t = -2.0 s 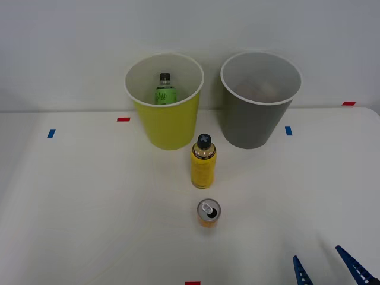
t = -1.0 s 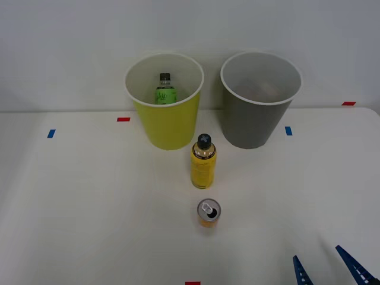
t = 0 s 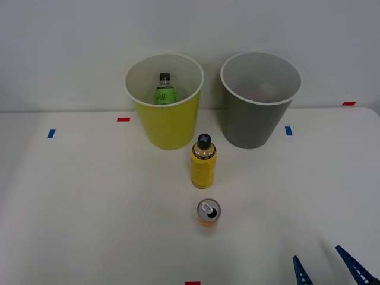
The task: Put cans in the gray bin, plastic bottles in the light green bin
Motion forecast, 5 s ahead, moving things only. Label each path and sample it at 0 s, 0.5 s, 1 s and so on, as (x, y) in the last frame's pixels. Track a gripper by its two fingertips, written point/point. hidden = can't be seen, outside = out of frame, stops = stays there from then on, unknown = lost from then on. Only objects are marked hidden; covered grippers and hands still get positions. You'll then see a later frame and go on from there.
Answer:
robot's right gripper: (298, 261)/(337, 251) (298, 261)/(337, 251) (298, 261)/(337, 251) (298, 261)/(337, 251) (290, 265)/(328, 253) (262, 276)/(298, 249) (232, 261)/(265, 232) (219, 253)/(252, 223) (207, 239)/(239, 210) (196, 235)/(225, 205) (185, 223)/(216, 197)

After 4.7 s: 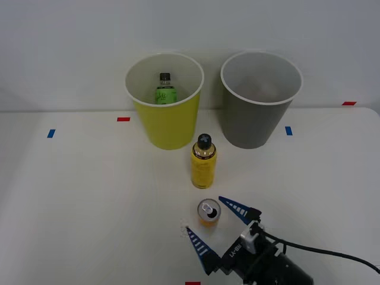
orange and white soda can: (209, 213) (209, 213) (209, 214) (209, 211) (219, 213) (239, 224) (250, 221) (259, 200) (258, 140) (262, 101) (268, 64)
robot's right gripper: (190, 229)/(220, 201) (183, 221)/(213, 196) (179, 218)/(209, 193) (191, 209)/(203, 199) (210, 211)/(211, 210) (228, 219)/(229, 218) (240, 219)/(241, 219) (244, 192)/(245, 192) (242, 128)/(243, 128) (262, 56)/(263, 56) (268, 21)/(269, 22)

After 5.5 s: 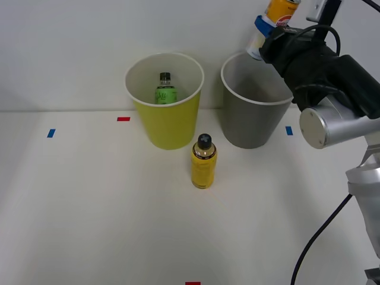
orange and white soda can: (274, 24) (270, 30) (263, 51) (250, 95) hidden hidden hidden hidden hidden hidden hidden
robot's right gripper: (267, 20)/(268, 20) (263, 27)/(264, 27) (262, 28)/(263, 28) (249, 30)/(277, 30) (244, 31)/(282, 30) (244, 30)/(282, 30) (250, 29)/(289, 27) (268, 65)/(308, 63) (276, 109)/(319, 104) (285, 152)/(329, 147) (279, 194)/(322, 190)

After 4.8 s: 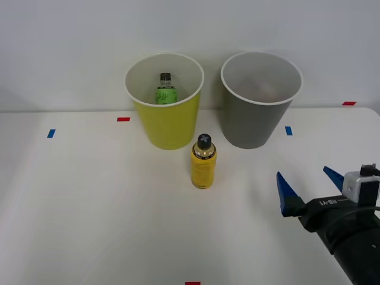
robot's right gripper: (282, 175)/(325, 171) (276, 210)/(319, 207) (272, 229)/(313, 222) (266, 248)/(308, 236) (276, 251)/(318, 236) (266, 255)/(308, 243) (259, 253)/(299, 239) (260, 250)/(300, 242) (268, 245)/(311, 234) (269, 244)/(314, 236) (272, 248)/(316, 239)

